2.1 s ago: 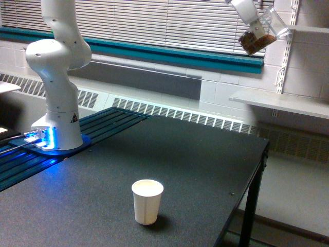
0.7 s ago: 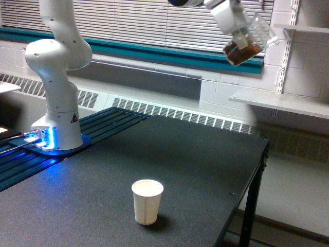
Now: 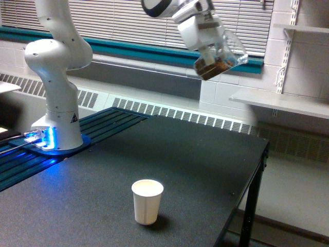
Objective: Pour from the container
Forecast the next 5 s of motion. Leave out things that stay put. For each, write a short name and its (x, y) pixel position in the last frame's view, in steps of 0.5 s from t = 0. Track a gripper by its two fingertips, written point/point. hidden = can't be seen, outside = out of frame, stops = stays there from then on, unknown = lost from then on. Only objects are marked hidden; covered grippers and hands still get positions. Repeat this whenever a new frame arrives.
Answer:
clear plastic cup: (222, 56) (202, 73) (182, 90) (165, 105) (153, 118) (141, 131) (139, 137) (138, 141) (137, 145) (137, 148) (137, 152)
brown almonds: (211, 68) (192, 83) (173, 98) (157, 111) (147, 122) (137, 133) (135, 139) (134, 143) (133, 146) (133, 149) (133, 153)
white robot gripper: (210, 64)/(222, 55) (188, 80)/(204, 72) (167, 97)/(186, 89) (148, 112)/(170, 104) (135, 124)/(157, 116) (121, 136)/(145, 128) (119, 142)/(144, 133) (118, 145)/(143, 136) (117, 148)/(142, 139) (117, 151)/(143, 142) (116, 155)/(143, 145)

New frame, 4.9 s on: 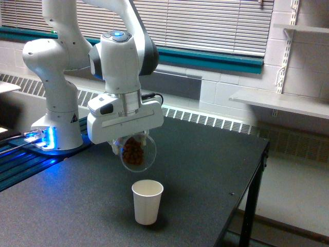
clear plastic cup: (137, 151) (138, 156) (140, 157) (141, 158) (141, 160) (143, 161) (144, 163) stops
brown almonds: (133, 152) (134, 158) (137, 160) (138, 161) (138, 163) (140, 165) (141, 167) stops
white robot gripper: (116, 154)/(143, 145) (117, 158)/(144, 149) (120, 159)/(147, 150) (121, 160)/(148, 151) (122, 162)/(148, 152) (123, 163)/(150, 153) (124, 164)/(151, 154) stops

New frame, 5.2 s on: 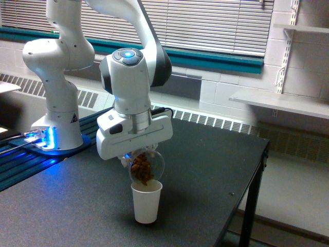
brown almonds: (141, 169) (140, 167) (140, 164) (141, 162) (141, 163) (142, 166) (143, 168) (144, 169) (145, 171) (146, 176) (147, 184)
white robot gripper: (125, 166)/(152, 156) (124, 165)/(151, 155) (124, 163)/(151, 152) (125, 160)/(152, 150) (126, 161)/(152, 150) (126, 162)/(153, 151) (127, 164)/(154, 152) (128, 163)/(155, 151) stops

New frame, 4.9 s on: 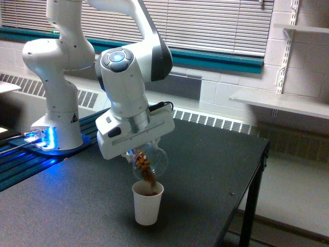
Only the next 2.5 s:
brown almonds: (147, 182) (147, 191) (148, 194) (149, 197) (149, 200) (149, 201)

